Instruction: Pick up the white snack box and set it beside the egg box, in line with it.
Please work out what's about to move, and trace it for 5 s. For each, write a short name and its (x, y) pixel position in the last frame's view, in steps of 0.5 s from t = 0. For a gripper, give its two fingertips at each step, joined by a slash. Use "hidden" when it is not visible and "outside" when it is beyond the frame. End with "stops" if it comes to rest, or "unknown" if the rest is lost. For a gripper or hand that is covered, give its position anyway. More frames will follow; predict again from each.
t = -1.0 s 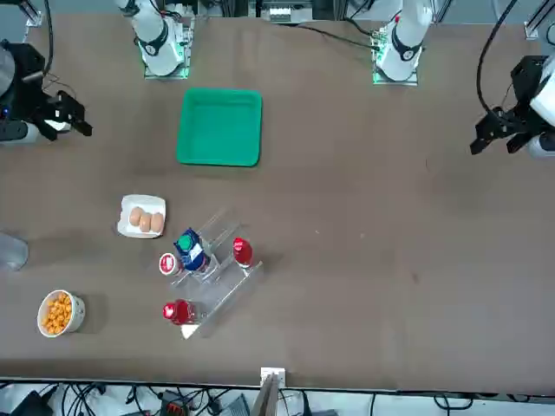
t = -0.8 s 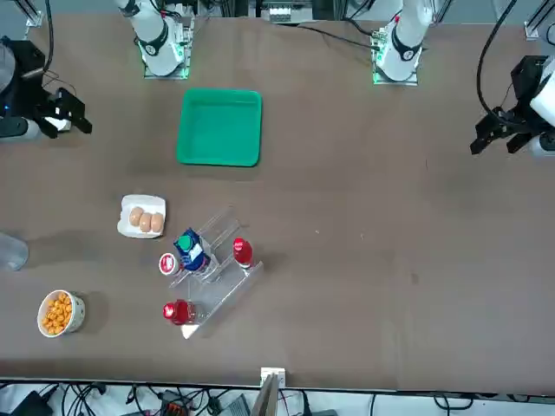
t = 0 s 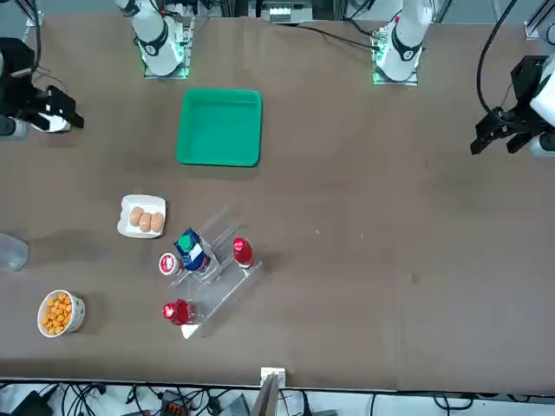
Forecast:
white snack box: (52, 115) (52, 115) (52, 115) (52, 115) (52, 115) (52, 115) (51, 115) (49, 115) (47, 114) (44, 133) (67, 188)
left gripper: (82, 126)/(47, 128) (56, 90)/(27, 87) (52, 89)/(42, 95) (63, 100)/(52, 103) (72, 109)/(64, 107) (75, 116)/(67, 112) (75, 118)/(68, 114) (70, 117)/(64, 114) (65, 117)/(60, 114) (63, 133)/(58, 130) (88, 182)/(84, 180)

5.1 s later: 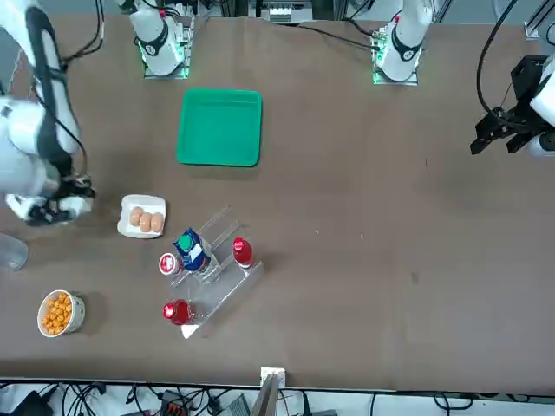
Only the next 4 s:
white snack box: (73, 202) (86, 211) stops
left gripper: (95, 194)/(90, 192) (108, 207)/(103, 205) (109, 211)/(105, 208) (107, 212)/(102, 210) (105, 212)/(96, 212) (102, 212)/(91, 214) (83, 195)/(58, 194) (72, 159)/(38, 163) (83, 143)/(46, 149)

